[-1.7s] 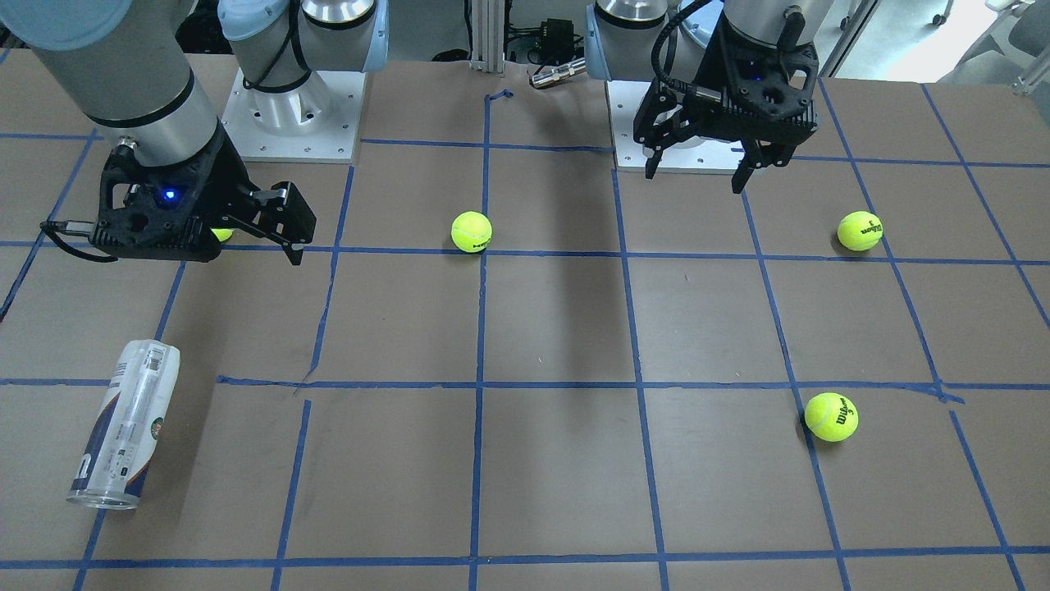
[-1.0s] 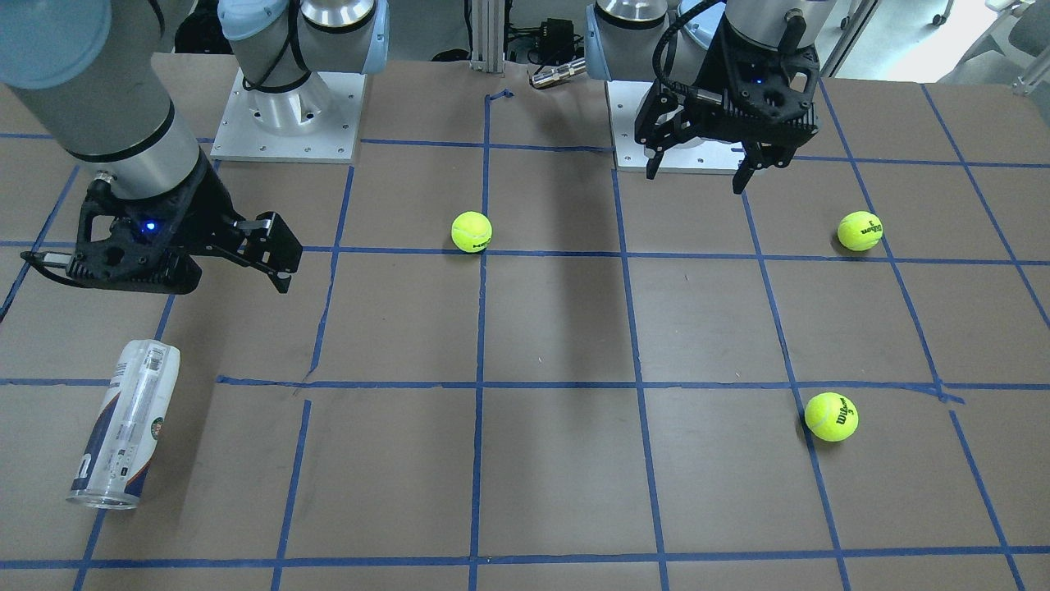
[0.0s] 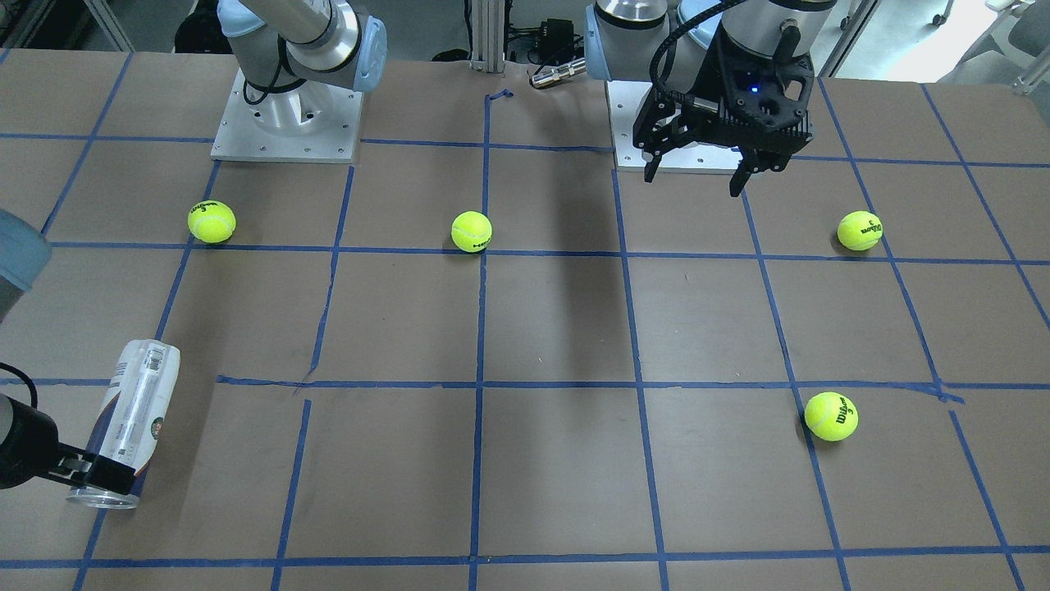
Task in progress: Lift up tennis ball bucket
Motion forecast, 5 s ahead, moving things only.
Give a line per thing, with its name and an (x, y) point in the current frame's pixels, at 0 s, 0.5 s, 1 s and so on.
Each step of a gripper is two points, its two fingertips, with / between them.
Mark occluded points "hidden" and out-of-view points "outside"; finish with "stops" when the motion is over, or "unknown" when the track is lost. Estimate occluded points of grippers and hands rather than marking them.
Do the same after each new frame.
clear tennis ball can with white and blue label: (126, 424) (126, 424) (128, 422) (132, 419) (136, 416) (184, 402) (254, 382) (325, 362) (372, 363) (415, 370) (447, 377)
robot's right gripper: (127, 483)/(57, 467) (132, 496)/(67, 482) (141, 502)/(80, 489) (147, 493)/(96, 483) (148, 493)/(96, 486) (209, 470)/(150, 477) (332, 422)/(276, 444) (415, 390)/(369, 426) (490, 352)/(462, 395) (513, 350)/(500, 394) (527, 354)/(520, 398)

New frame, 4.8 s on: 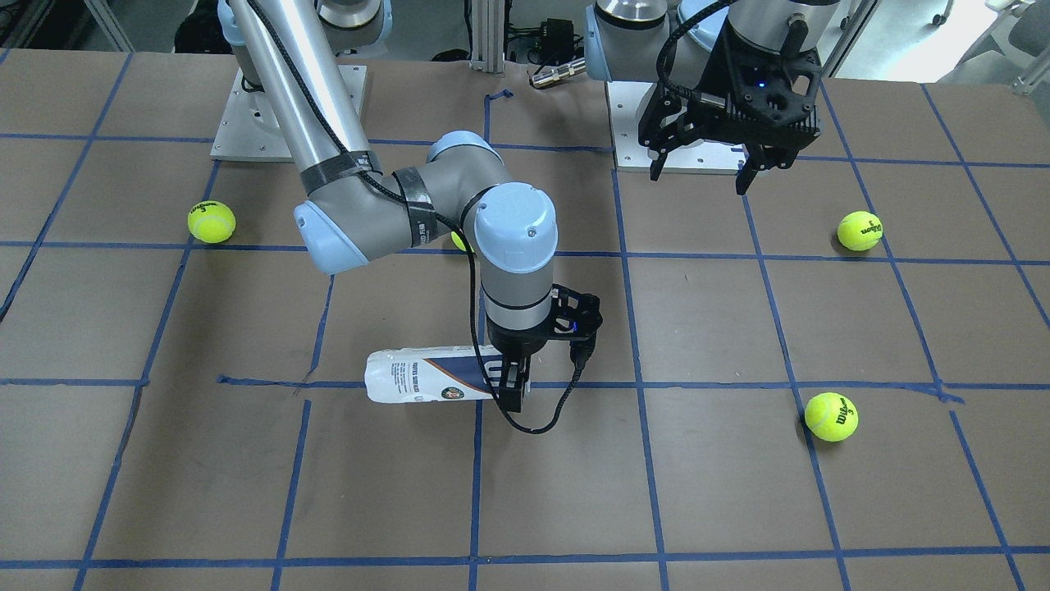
clear tennis ball can with white and blue label: (443, 374) (455, 382) (467, 390) stops
robot's left gripper: (733, 188)/(655, 176) (733, 188)/(655, 176) (731, 191)/(654, 179) (750, 203)/(672, 194) (733, 264)/(664, 258) (694, 332)/(636, 327) (665, 357)/(608, 353) (595, 371)/(546, 362) (558, 383)/(525, 371) (533, 392)/(510, 381) (514, 386)/(508, 383)
robot's right gripper: (523, 355)/(515, 399) (531, 357)/(526, 399) (551, 363)/(545, 415) (551, 359)/(544, 413) (517, 346)/(502, 404) (437, 340)/(401, 402) (343, 327)/(278, 385) (309, 315)/(226, 355) (294, 292)/(208, 314) (281, 268)/(195, 271) (287, 247)/(207, 240)

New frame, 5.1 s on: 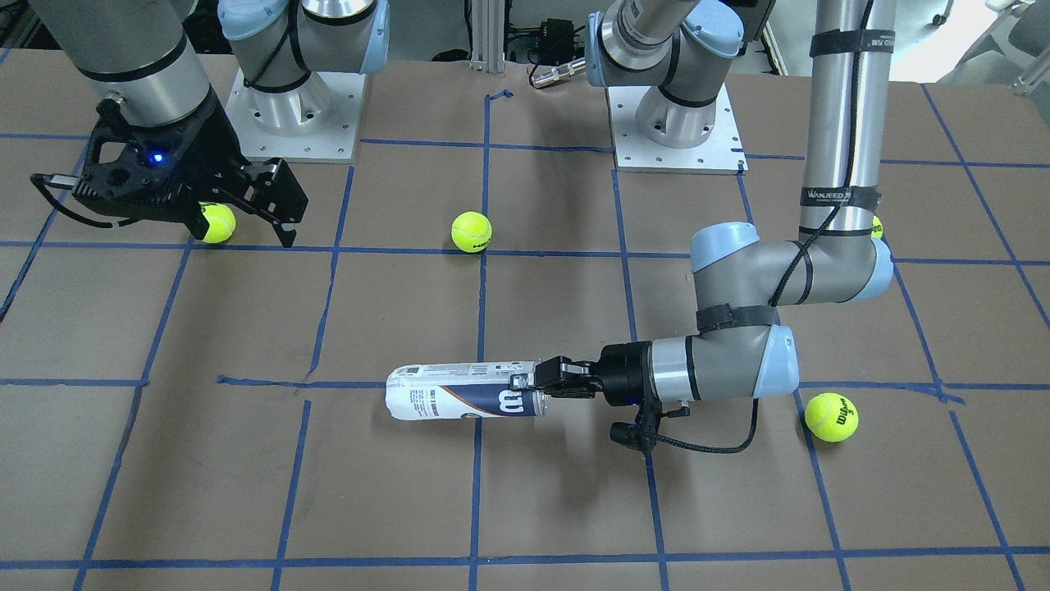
clear tennis ball can with white and blue label: (466, 391) (500, 403) (535, 414) (564, 428) (577, 448) (590, 467) (597, 478) stops
robot's left gripper: (512, 384)/(510, 383) (495, 384)/(493, 384) (510, 396)/(507, 395) (561, 389)/(557, 388) (569, 414)/(565, 413) (570, 432)/(555, 429) (601, 432)/(528, 416) (619, 373)/(530, 356) (644, 264)/(558, 254) (686, 222)/(603, 218) (757, 181)/(672, 183)
robot's right gripper: (289, 242)/(210, 235) (298, 236)/(220, 231) (298, 240)/(219, 237) (303, 239)/(226, 235) (302, 239)/(226, 235) (302, 239)/(226, 235) (302, 239)/(226, 235) (302, 240)/(225, 235) (302, 239)/(225, 235) (311, 217)/(232, 215) (316, 207)/(236, 206)

